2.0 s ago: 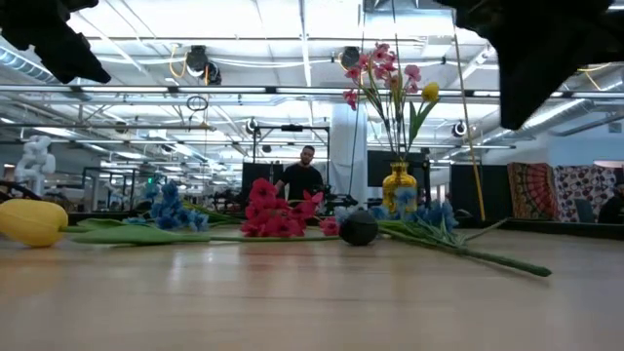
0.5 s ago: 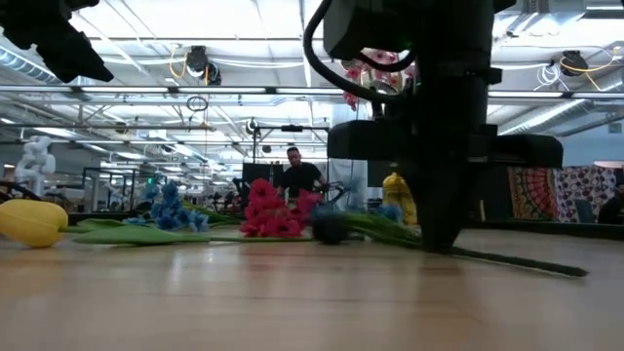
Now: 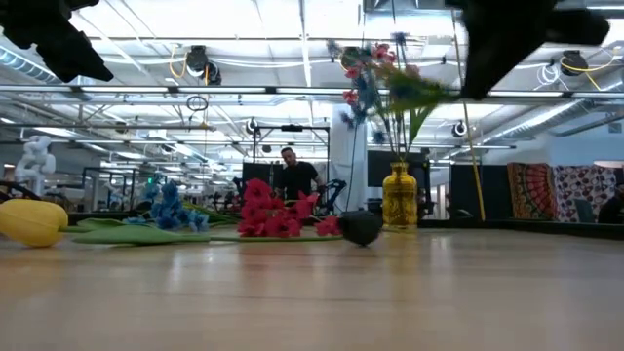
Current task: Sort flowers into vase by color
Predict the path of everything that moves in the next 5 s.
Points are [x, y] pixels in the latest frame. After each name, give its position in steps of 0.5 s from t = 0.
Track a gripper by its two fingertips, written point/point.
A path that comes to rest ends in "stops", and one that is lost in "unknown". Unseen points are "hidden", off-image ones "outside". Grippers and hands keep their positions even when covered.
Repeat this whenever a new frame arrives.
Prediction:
light blue flower bunch: [409, 90] [336, 5] hidden hidden hidden hidden hidden hidden hidden hidden hidden
black tulip: [370, 228] [355, 228] [362, 229] stops
robot's left gripper: [111, 78]/[102, 65] [112, 78]/[103, 65] [112, 77]/[103, 65] [112, 77]/[103, 64] [109, 78]/[99, 64] [105, 78]/[94, 64] [99, 78]/[87, 62] stops
robot's right gripper: [473, 102]/[473, 102] [325, 11]/[325, 11] outside outside outside outside outside outside outside outside outside

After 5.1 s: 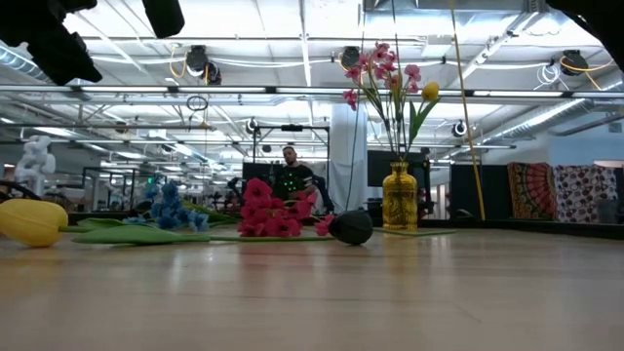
robot's left gripper: [99, 79]/[87, 64] [97, 78]/[84, 63] [94, 79]/[82, 63] [93, 87]/[83, 70] [73, 116]/[69, 103] [72, 128]/[75, 117] [143, 109]/[148, 99] [192, 145]/[196, 141] [244, 154]/[243, 152] [260, 191]/[244, 196] [273, 214]/[257, 220]
robot's right gripper: outside outside outside [311, 3]/[321, 32] [489, 113]/[487, 129] [481, 97]/[486, 112] [407, 156]/[414, 164] [393, 137]/[400, 145] [446, 172]/[451, 176] [462, 174]/[466, 178] [466, 172]/[470, 175]

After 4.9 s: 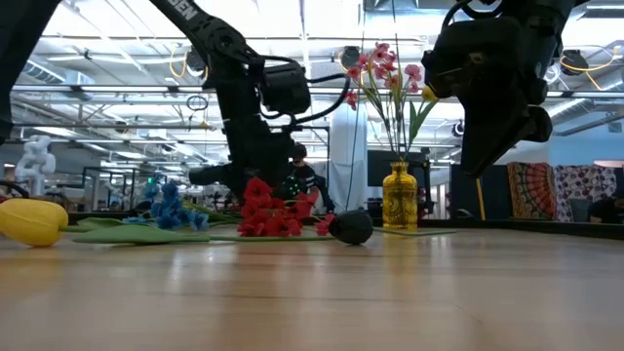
red flower bunch: [276, 214] [279, 213] [307, 117] [322, 23] [346, 13] [368, 4] [383, 6] [398, 8] [396, 10] [395, 13] [394, 20]
robot's left gripper: [271, 212]/[255, 218] [267, 236]/[253, 241] [298, 172]/[297, 172] [316, 45]/[315, 45] outside outside [391, 4]/[391, 3] [392, 1]/outside outside [385, 13]/outside outside
robot's right gripper: [468, 173]/[472, 176] [462, 170]/[466, 174] [477, 158]/[481, 162] [460, 86]/[462, 93] [430, 56]/[430, 64] [417, 40]/[417, 46] [400, 50]/[401, 60] [386, 37]/[387, 55] [380, 49]/[381, 50] [380, 50]/[380, 51] [388, 66]/[388, 66]

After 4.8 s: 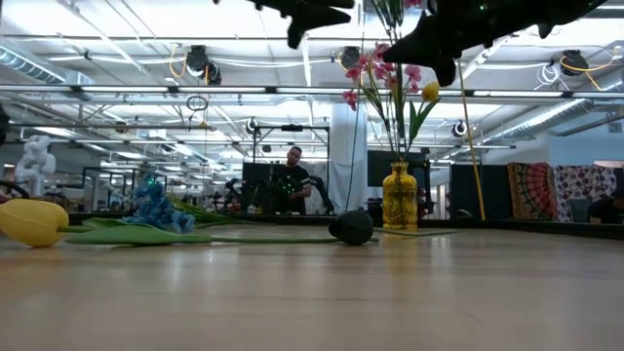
red flower bunch: [394, 15] [393, 27] [392, 39] [391, 47] [387, 49] [384, 51] [402, 14] [397, 18] [381, 39] [372, 53] [359, 81]
yellow glass vase: [400, 197] [400, 197] [400, 197] [397, 197] [391, 197] [385, 197] stops
yellow tulip: [415, 127] [415, 127] [415, 127] [413, 126] [409, 125] [404, 124] [404, 124] [404, 124] [404, 124] [402, 124] [397, 122]
robot's left gripper: [351, 16]/[354, 3] [301, 22]/[302, 13] [260, 30]/[261, 21] [251, 23]/[252, 14] stops
robot's right gripper: [382, 57]/[382, 57] [397, 79]/[397, 79] [383, 78]/[383, 78] [384, 102]/[384, 102] [375, 123]/[375, 123] [377, 97]/[377, 97] [391, 62]/[391, 62] [386, 69]/[386, 69] [373, 88]/[373, 88] [370, 103]/[370, 103] [363, 136]/[363, 136]

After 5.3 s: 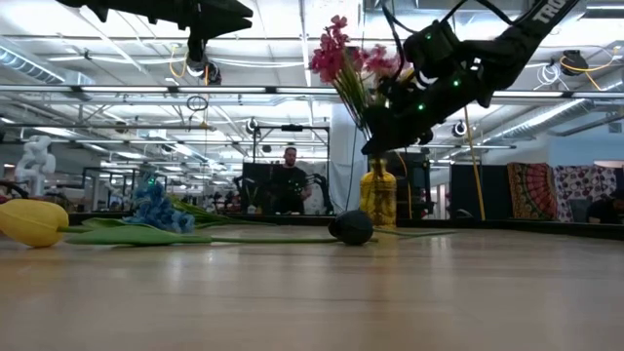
robot's left gripper: [251, 22]/[252, 12] [251, 22]/[252, 12] [251, 22]/[252, 12] [251, 22]/[252, 12] [246, 45]/[247, 37] [245, 48]/[246, 40] [242, 57]/[244, 50] [217, 111]/[223, 106] [214, 140]/[218, 136] [212, 144]/[217, 140] [208, 138]/[213, 132]
robot's right gripper: [362, 152]/[362, 152] [364, 147]/[368, 147] [376, 115]/[383, 117] [385, 92]/[388, 97] [398, 100]/[395, 104] [390, 121]/[385, 123] [383, 151]/[377, 151] [396, 158]/[390, 159] [389, 158]/[386, 159] [381, 158]/[376, 158] [400, 221]/[390, 218]

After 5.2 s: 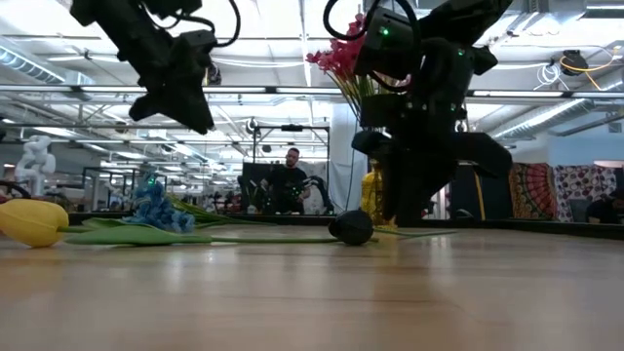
black tulip: [365, 229] [359, 227] [395, 231] [414, 99] [461, 39] [575, 5] hidden hidden hidden hidden hidden
yellow tulip: [122, 231] [122, 231] [130, 231] [137, 231] stops
robot's left gripper: [206, 132]/[212, 126] [190, 115]/[195, 108] [158, 79]/[160, 69] [148, 52]/[147, 40] [135, 62]/[130, 52] [127, 36]/[119, 24] [131, 49]/[122, 38] [123, 41]/[111, 32] [110, 27]/[97, 16] stops
robot's right gripper: [397, 223]/[387, 219] [388, 250]/[380, 246] [387, 247]/[387, 247] [388, 125]/[388, 125] outside outside outside outside outside outside outside

